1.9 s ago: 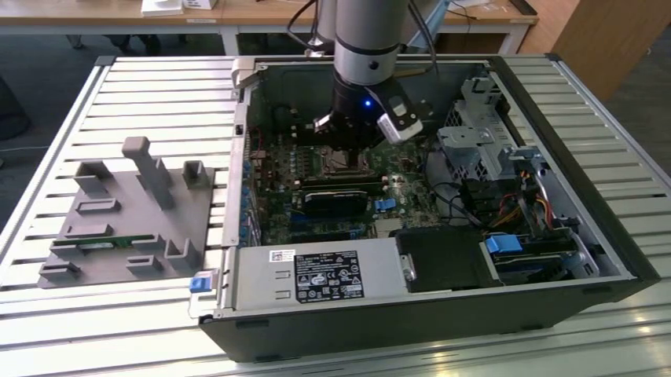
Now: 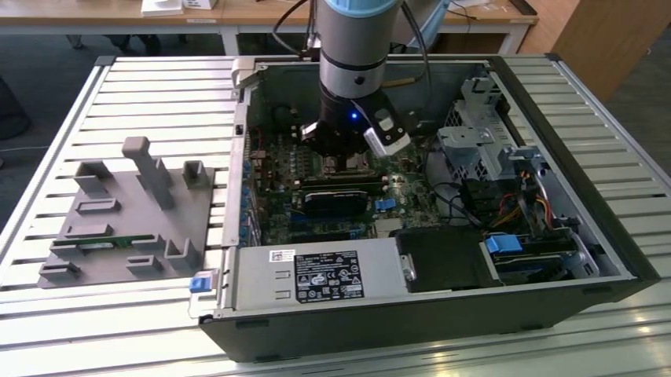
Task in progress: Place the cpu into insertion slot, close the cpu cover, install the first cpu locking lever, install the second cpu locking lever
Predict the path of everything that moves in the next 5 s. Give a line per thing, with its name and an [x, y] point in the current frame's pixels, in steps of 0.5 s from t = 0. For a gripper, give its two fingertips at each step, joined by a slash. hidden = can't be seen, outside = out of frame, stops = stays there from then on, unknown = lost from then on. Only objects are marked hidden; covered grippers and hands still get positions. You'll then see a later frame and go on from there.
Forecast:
gripper: [340, 172]/[340, 172] [338, 173]/[338, 173] [336, 176]/[336, 176] [335, 178]/[335, 178] [335, 179]/[334, 179] [334, 181]/[334, 181] [332, 181]/[332, 181] [329, 182]/[329, 182] stops

